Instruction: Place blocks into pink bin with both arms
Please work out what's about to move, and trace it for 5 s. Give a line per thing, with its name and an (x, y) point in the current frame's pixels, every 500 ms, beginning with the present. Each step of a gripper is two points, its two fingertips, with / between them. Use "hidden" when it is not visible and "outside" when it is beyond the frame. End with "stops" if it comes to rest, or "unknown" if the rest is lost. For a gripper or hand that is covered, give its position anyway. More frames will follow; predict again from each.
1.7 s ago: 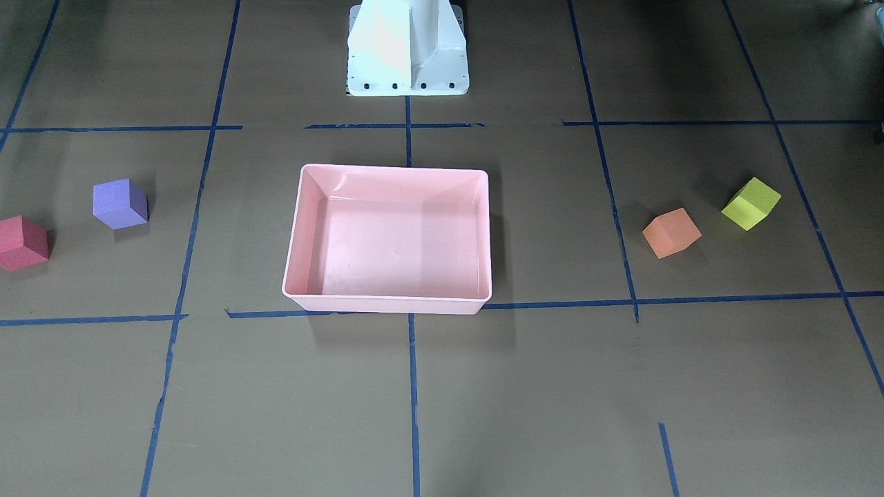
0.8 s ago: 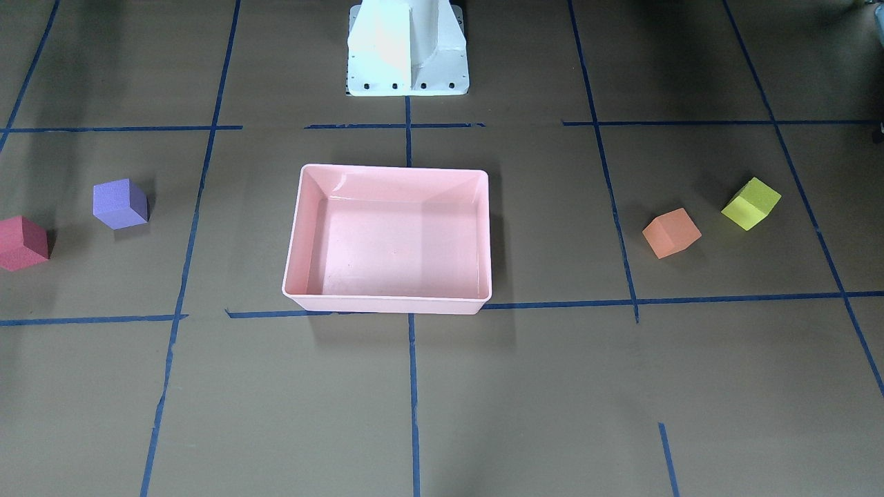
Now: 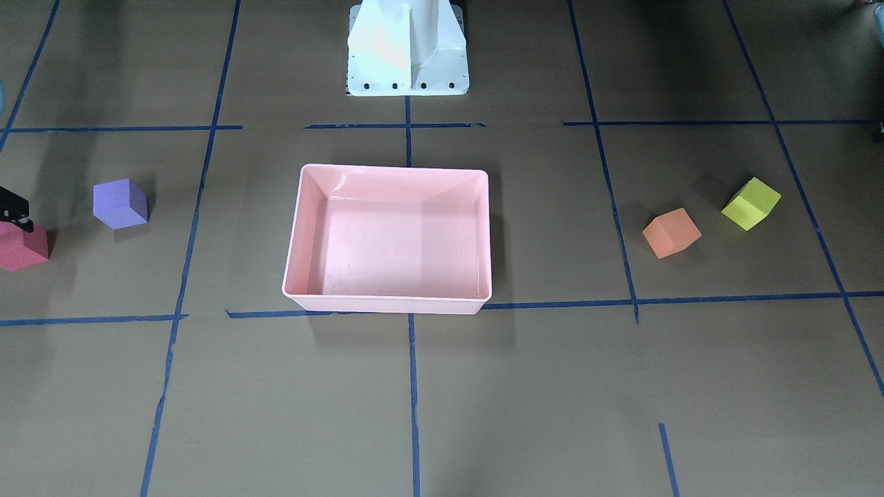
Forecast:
red block: (21, 243) (21, 243) (38, 244) (89, 248) (139, 251) (280, 236) (340, 239) (361, 252) (383, 265) stops
robot's left gripper: outside/(878, 139) outside/(878, 139) outside/(878, 139) outside/(878, 139) outside/(878, 139) outside/(878, 139) outside/(878, 144) outside/(883, 179) (852, 216)/(797, 200) (777, 209)/(733, 211) (725, 211)/(685, 219)
robot's right gripper: (29, 228)/outside (44, 231)/outside (49, 244)/(12, 254) (79, 245)/(44, 255) (166, 253)/(131, 256) (308, 244)/(273, 239) (383, 227)/(334, 217) (354, 231)/(300, 224) (225, 251)/(164, 255) (45, 261)/outside outside

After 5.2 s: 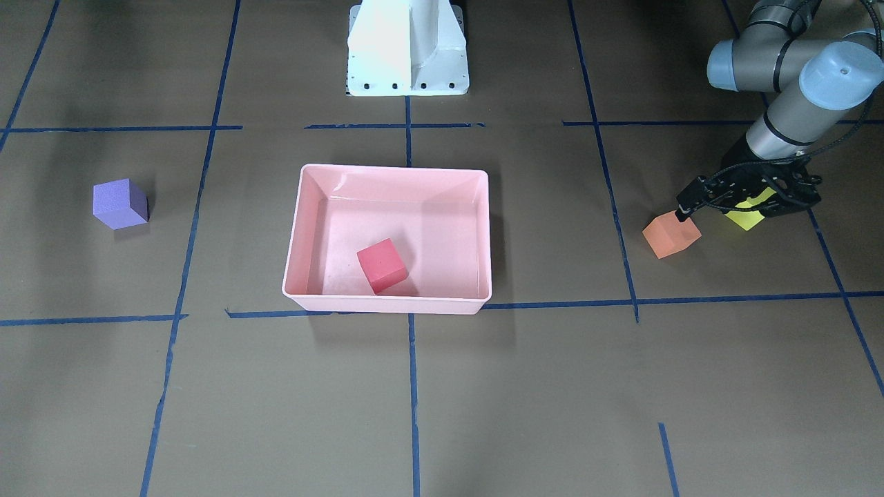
orange block: (671, 233) (671, 233) (670, 232) (668, 231) (666, 229) (577, 220) (488, 211) (459, 220) stops
robot's left gripper: (720, 212)/(680, 219) (700, 213)/(660, 220) (692, 224)/(653, 232) (686, 229)/(653, 236) (671, 228)/(647, 232) (617, 234)/(589, 237) (500, 214)/(469, 215) (468, 200)/(415, 201) (471, 201)/(418, 203) stops
robot's right gripper: outside outside outside outside outside outside outside outside (79, 209)/(25, 224) (124, 204)/(73, 216) (137, 199)/(87, 210)

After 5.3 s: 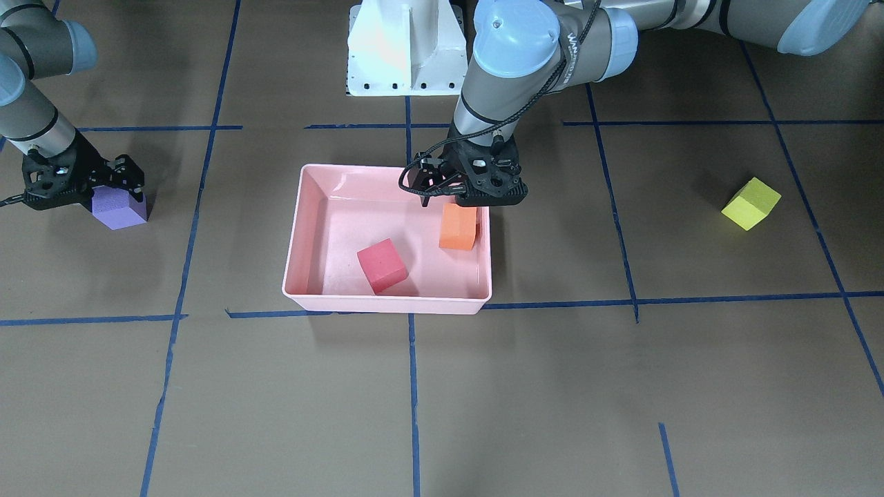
purple block: (120, 203) (137, 195) (153, 188) (245, 184) (297, 191) (330, 204) stops
yellow block: (751, 203) (751, 203) (751, 203) (751, 203) (751, 203) (751, 203) (751, 203) (751, 203) (747, 202) (742, 202) (729, 207)
robot's left gripper: (478, 203)/(425, 206) (482, 207)/(429, 208) (549, 218)/(496, 212) (673, 229)/(618, 214) (761, 221)/(706, 202) (788, 205)/(737, 185) (802, 211)/(755, 190) (793, 211)/(748, 189) (776, 209)/(733, 186) (764, 210)/(724, 187) (743, 210)/(718, 195)
robot's right gripper: (139, 198)/(94, 207) (144, 196)/(112, 204) (180, 183)/(144, 188) (270, 175)/(232, 173) (343, 187)/(300, 180) (333, 180)/(277, 174) (285, 172)/(225, 171) (270, 170)/(210, 170) (265, 171)/(206, 171) (260, 172)/(201, 172) (250, 174)/(189, 176)

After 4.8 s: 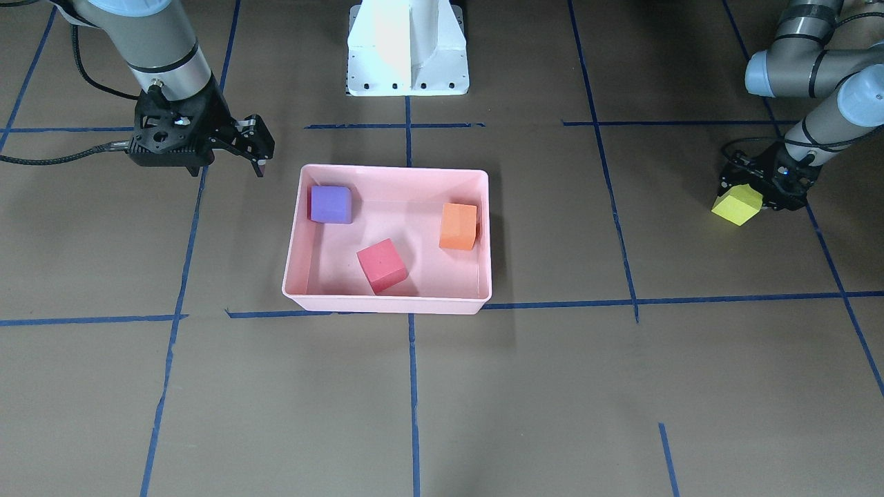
yellow block: (739, 202) (708, 219) (677, 236) (566, 225) (450, 215) (401, 215) (384, 220) (373, 224) stops
robot's left gripper: (748, 210)/(721, 194) (728, 220)/(703, 205) (687, 239)/(656, 226) (550, 207)/(515, 202) (436, 181)/(396, 180) (495, 188)/(439, 182) (667, 232)/(608, 215) outside/(829, 200) outside outside/(883, 142) outside
robot's right gripper: (258, 172)/(199, 173) (192, 184)/(127, 192) (54, 186)/outside outside outside outside outside outside stops

